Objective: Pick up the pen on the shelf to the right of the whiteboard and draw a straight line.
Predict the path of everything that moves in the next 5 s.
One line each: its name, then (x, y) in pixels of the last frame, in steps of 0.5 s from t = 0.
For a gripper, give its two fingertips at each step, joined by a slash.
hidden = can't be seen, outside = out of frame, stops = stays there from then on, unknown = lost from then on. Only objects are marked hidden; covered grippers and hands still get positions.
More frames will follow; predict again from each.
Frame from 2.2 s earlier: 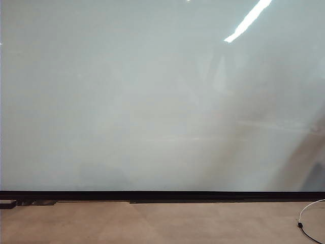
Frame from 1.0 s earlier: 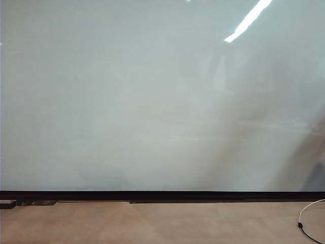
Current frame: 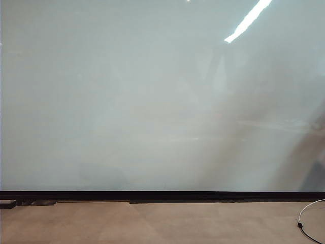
white marker pen: hidden hidden hidden hidden hidden hidden hidden (304, 86) (243, 101) (174, 104) (150, 99)
robot's right gripper: outside outside outside outside outside outside outside outside (247, 90)/(250, 91) (174, 100)/(177, 101) (157, 89)/(160, 90)

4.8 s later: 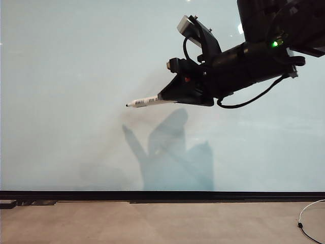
white marker pen: (152, 101) (147, 96) (147, 97) (151, 97) (160, 96) (171, 95) (182, 95) (192, 96) (226, 96) (264, 94) (268, 92)
robot's right gripper: (160, 96)/(163, 97) (153, 91)/(156, 92) (157, 94)/(159, 95) (159, 96)/(162, 97) (168, 91)/(171, 91) (192, 90)/(194, 91) (190, 87)/(193, 88) (200, 89)/(203, 89) (236, 87)/(238, 87) (280, 77)/(283, 77) (281, 74)/(284, 74)

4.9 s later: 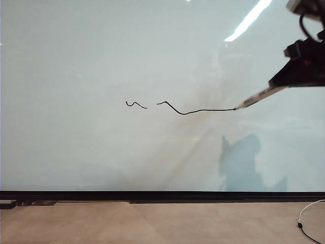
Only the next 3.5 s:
white marker pen: (263, 95) (305, 71) hidden hidden (323, 83) hidden hidden hidden
robot's right gripper: (276, 79)/(279, 79) (315, 56)/(318, 57) outside outside outside outside stops

